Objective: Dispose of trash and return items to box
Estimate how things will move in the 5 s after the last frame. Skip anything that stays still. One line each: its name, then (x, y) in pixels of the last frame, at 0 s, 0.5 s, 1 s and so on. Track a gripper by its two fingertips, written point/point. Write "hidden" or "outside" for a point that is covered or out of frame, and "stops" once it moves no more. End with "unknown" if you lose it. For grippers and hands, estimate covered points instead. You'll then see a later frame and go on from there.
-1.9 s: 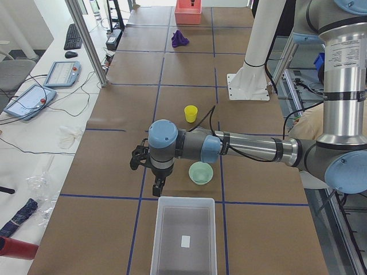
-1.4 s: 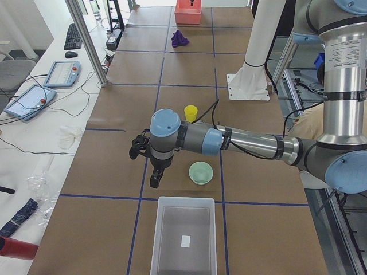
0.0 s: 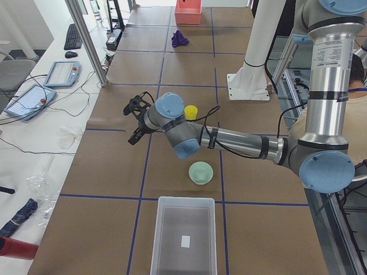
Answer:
yellow cup: (191, 113) hidden hidden hidden (191, 113) (191, 113) (185, 117) (175, 124) (173, 143) (176, 170) (179, 197)
robot's left gripper: (132, 140)/(144, 125) (150, 123)/(158, 110) (169, 121)/(171, 106) (181, 122)/(180, 113) (186, 120)/(185, 112) (189, 119)/(189, 113) (188, 115)/(188, 115) (175, 120)/(175, 120) (163, 162)/(163, 161) (166, 207)/(166, 207) (171, 213)/(172, 213)

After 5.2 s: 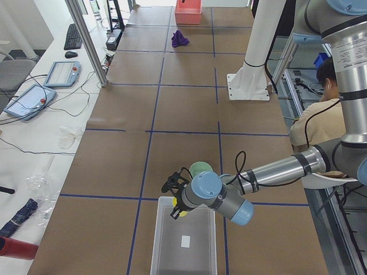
yellow cup: (181, 207) (183, 209) (184, 211) (186, 212) stops
purple cloth: (179, 39) (179, 39) (179, 39) (179, 39) (179, 39) (179, 39) (179, 39) (179, 39) (178, 30) (178, 22) (182, 18)
robot's left gripper: (175, 210)/(175, 210) (182, 210)/(182, 209) (183, 211)/(184, 210) (177, 214)/(188, 203) (160, 197)/(175, 183) (146, 184)/(162, 171) (145, 180)/(160, 168) (145, 180)/(160, 167) (145, 180)/(160, 167) (145, 171)/(158, 156) (144, 157)/(155, 141)
robot's right gripper: (183, 5)/(181, 1) (183, 5)/(181, 1) (183, 5)/(181, 1) (183, 5)/(181, 1) (181, 8)/(179, 5) (181, 23)/(179, 19) (179, 33)/(177, 28) (180, 39)/(178, 34) (178, 34)/(177, 34) (176, 14)/(176, 13) outside

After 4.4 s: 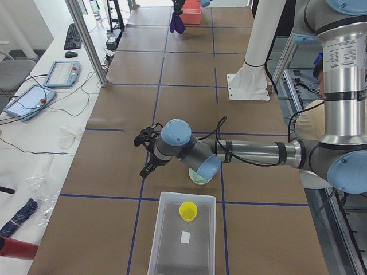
pale green bowl: (201, 173) (201, 173) (201, 173) (201, 173) (201, 173) (201, 173) (201, 172) (200, 168) (200, 164) (193, 172) (180, 190)
purple cloth: (177, 23) (181, 19) (186, 15) (189, 11) stops
robot's left gripper: (145, 175)/(159, 160) (145, 160)/(156, 144) (143, 150)/(153, 134) (147, 151)/(156, 135) (169, 168)/(175, 154) (179, 182)/(184, 169) (187, 185)/(192, 172) (190, 183)/(195, 174) (193, 174)/(193, 173) (192, 173)/(192, 172) (176, 191)/(177, 191)
robot's right gripper: (176, 20)/(175, 20) outside outside outside (182, 5)/(181, 1) stops

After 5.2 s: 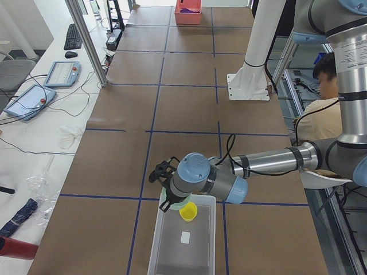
pale green bowl: (175, 197) (176, 218) (178, 238) (184, 241) (189, 244) (187, 247) (185, 251) stops
robot's left gripper: (167, 206)/(167, 205) (158, 244)/(159, 243) (173, 249)/(173, 248) (181, 245)/(181, 244) (183, 244)/(186, 240) (172, 233)/(180, 220) (164, 197)/(170, 182) (178, 190)/(183, 169) (185, 200)/(188, 179) (185, 205)/(189, 184) (185, 205)/(188, 184)
robot's right gripper: (182, 5)/(180, 1) (182, 5)/(180, 1) (182, 5)/(180, 1) (182, 5)/(180, 1) (182, 5)/(180, 1) (181, 5)/(180, 1) (181, 5)/(180, 2) (183, 8)/(181, 4) (187, 11)/(186, 7) (186, 7)/(185, 3) (189, 8)/(189, 3)

